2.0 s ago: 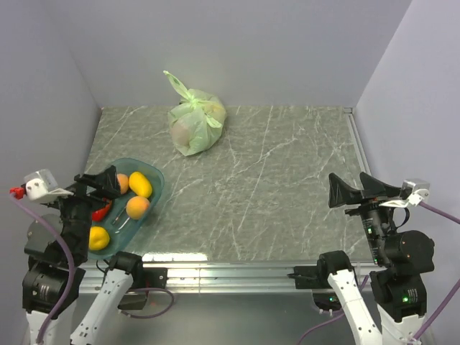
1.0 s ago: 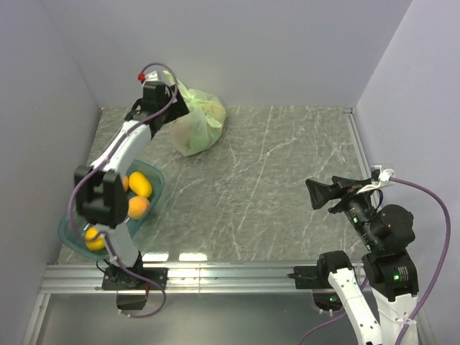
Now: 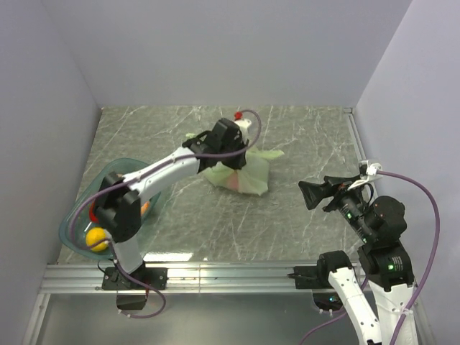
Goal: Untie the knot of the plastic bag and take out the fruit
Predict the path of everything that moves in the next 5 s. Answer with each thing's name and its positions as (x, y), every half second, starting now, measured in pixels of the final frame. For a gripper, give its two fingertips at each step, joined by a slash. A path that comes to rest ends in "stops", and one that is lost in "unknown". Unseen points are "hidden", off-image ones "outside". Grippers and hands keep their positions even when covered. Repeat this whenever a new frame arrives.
light green plastic bag: (238, 168) (233, 196) (225, 202) (226, 203) (227, 201) (230, 196) (229, 199) (231, 198) (238, 183) (239, 193) (238, 192)
bright red round fruit: (234, 181) (216, 199) (208, 203) hidden hidden (214, 198) (214, 198) (214, 198) (218, 180) hidden hidden
robot's left gripper: (244, 163)/(244, 163) (202, 194)/(206, 196) (205, 188)/(219, 188) (215, 204)/(223, 203) (212, 199)/(212, 199) (192, 192)/(192, 192) (192, 195)/(192, 195) (189, 196)/(189, 196) (197, 157)/(199, 157) (212, 177)/(233, 171) (227, 195)/(245, 187)
robot's right gripper: (300, 180)/(322, 176) (281, 178)/(301, 175) (244, 189)/(263, 185) (233, 193)/(241, 191) (257, 185)/(257, 185) (268, 187)/(285, 188) (235, 189)/(253, 176) (267, 178)/(267, 178) (287, 162)/(287, 162) (279, 186)/(279, 186) (278, 185)/(278, 185)

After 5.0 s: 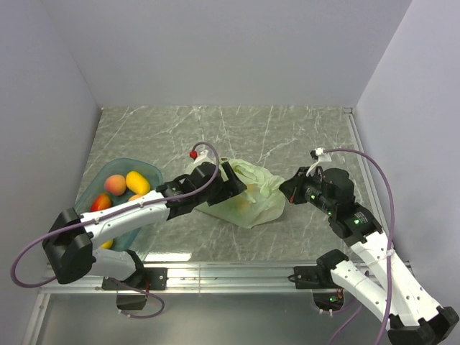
robot's left gripper: (227, 195)/(245, 187) (206, 184)/(206, 184) (173, 176)/(173, 176) (182, 165)/(182, 165) (187, 165)/(188, 165) (188, 167)/(197, 171) (226, 162)/(236, 184) (236, 172)/(241, 194) (234, 211)/(237, 226) (237, 241)/(240, 246) (231, 222)/(249, 235)
robot's right gripper: (278, 185)/(278, 185) (290, 184)/(290, 184) (290, 186)/(301, 186) (248, 164)/(265, 148) (240, 167)/(257, 153) (246, 174)/(247, 173) (242, 177)/(242, 177) (240, 177)/(240, 177) (246, 167)/(246, 167) (256, 161)/(256, 161) (243, 148)/(262, 146)

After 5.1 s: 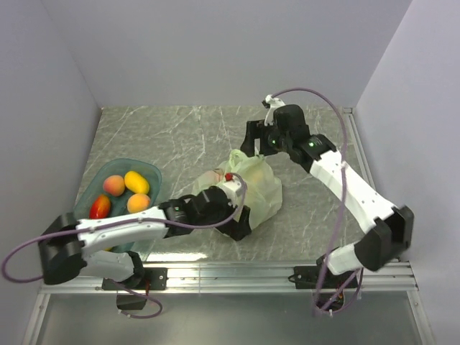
light green plastic bag: (240, 193) (241, 196) (241, 197) (241, 200) (242, 198) (241, 200) (241, 203) (241, 201) (240, 197) stops
yellow banana bunch: (251, 189) hidden hidden (249, 197) (249, 194) (249, 196) (247, 200) (245, 199) (239, 196) (234, 181) (198, 150)
bright red round fruit: (216, 180) hidden (216, 179) (215, 180) (213, 180) hidden hidden (213, 180) (211, 180) hidden (206, 182)
robot's left gripper: (232, 218)/(250, 231) (210, 205)/(231, 208) (209, 204)/(214, 204) (196, 211)/(196, 211) (193, 199)/(212, 196) (211, 187)/(231, 186) (239, 187)/(259, 191) (243, 191)/(252, 193) (231, 195)/(239, 198) (228, 183)/(236, 184) (187, 151)/(195, 148)
robot's right gripper: (241, 149)/(261, 145) (233, 173)/(252, 172) (249, 185)/(249, 185) (289, 209)/(289, 209) (284, 184)/(300, 191) (264, 183)/(282, 190) (279, 208)/(279, 208) (278, 204)/(278, 204) (282, 190)/(282, 190) (280, 198)/(280, 198) (280, 198)/(280, 198)

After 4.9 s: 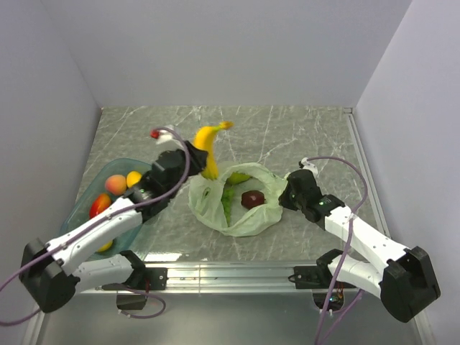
yellow banana bunch: (208, 148) (138, 161) (114, 182) (108, 201) stops
dark red apple: (252, 199) (249, 198) (249, 198) (249, 198) (249, 198) (249, 198) hidden hidden hidden (242, 165) hidden
robot's left gripper: (199, 154)/(207, 152) (131, 171)/(140, 166) (103, 188)/(111, 182) (96, 191)/(119, 174) (162, 166)/(183, 161) (238, 175)/(257, 191) (247, 186)/(260, 206) (244, 194)/(255, 213) (246, 192)/(256, 207) (219, 157)/(237, 167) (124, 188)/(142, 176)

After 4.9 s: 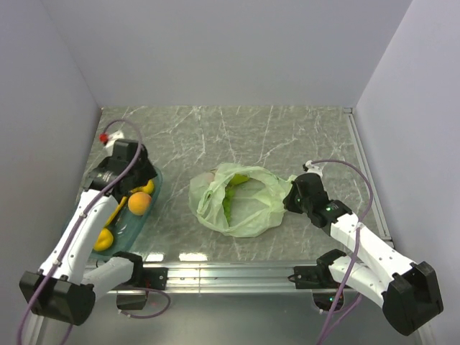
dark red apple: hidden (119, 198) (127, 221) (118, 235) (126, 233) stops
green grape bunch: (227, 203) (227, 203) (227, 203) (227, 203) (227, 203) (226, 203) (228, 205) (240, 207) (208, 176) (152, 179) (126, 203)
robot's left gripper: (132, 181)/(150, 171) (108, 206)/(125, 185) (115, 203)/(133, 182) (186, 176)/(209, 169) (238, 185)/(261, 192) (219, 191)/(240, 199) (227, 197)/(237, 201) (245, 202)/(249, 204) (237, 165)/(241, 166) (137, 155)/(141, 152) (96, 195)/(117, 176)

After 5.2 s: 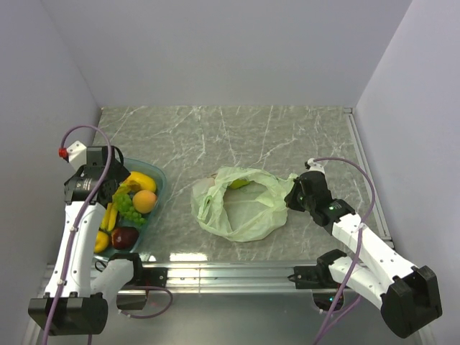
light green plastic bag: (241, 203) (241, 203) (242, 203) (240, 200) (235, 195) stops
bright red round fruit: (208, 187) (208, 187) hidden (208, 187) hidden hidden (219, 185) (191, 185) (138, 193) (133, 218) (134, 221)
robot's left gripper: (95, 195)/(117, 175) (172, 172)/(195, 166) (248, 192)/(269, 202) (212, 180)/(231, 190) (202, 175)/(221, 185) (207, 177)/(225, 184) (218, 186)/(237, 193) (185, 152)/(206, 149) (112, 204)/(131, 184) (123, 194)/(143, 175) (230, 178)/(255, 177)

